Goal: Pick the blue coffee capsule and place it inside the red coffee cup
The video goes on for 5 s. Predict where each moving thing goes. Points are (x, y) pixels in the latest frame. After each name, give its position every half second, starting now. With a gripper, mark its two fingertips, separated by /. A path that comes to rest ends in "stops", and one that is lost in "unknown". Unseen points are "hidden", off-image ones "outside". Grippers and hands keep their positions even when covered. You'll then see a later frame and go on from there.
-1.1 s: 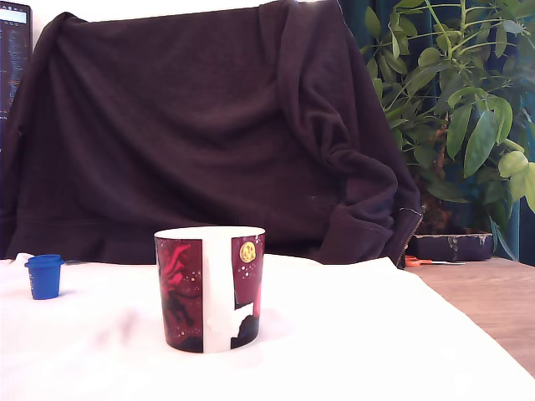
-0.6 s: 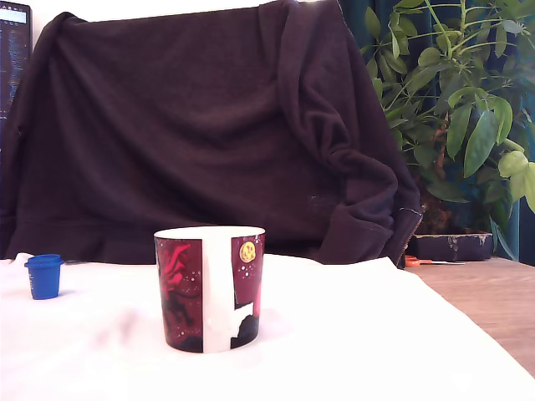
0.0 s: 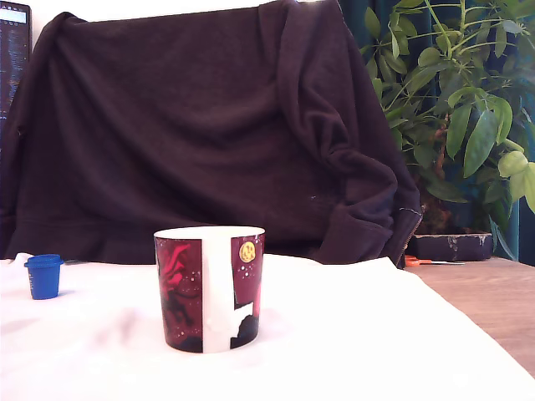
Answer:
blue coffee capsule: (44, 277) (44, 277) (44, 277) (44, 276) (44, 276) (82, 222) (155, 157) (198, 153) hidden hidden hidden
gripper: outside outside outside/(29, 237) (18, 272)/(72, 268) (40, 270)/(72, 269) (80, 236)/(99, 229) (179, 129)/(186, 109) (215, 162)/(222, 141) (210, 185)/(225, 150) (167, 74)/(178, 56) (20, 70)/(20, 70)

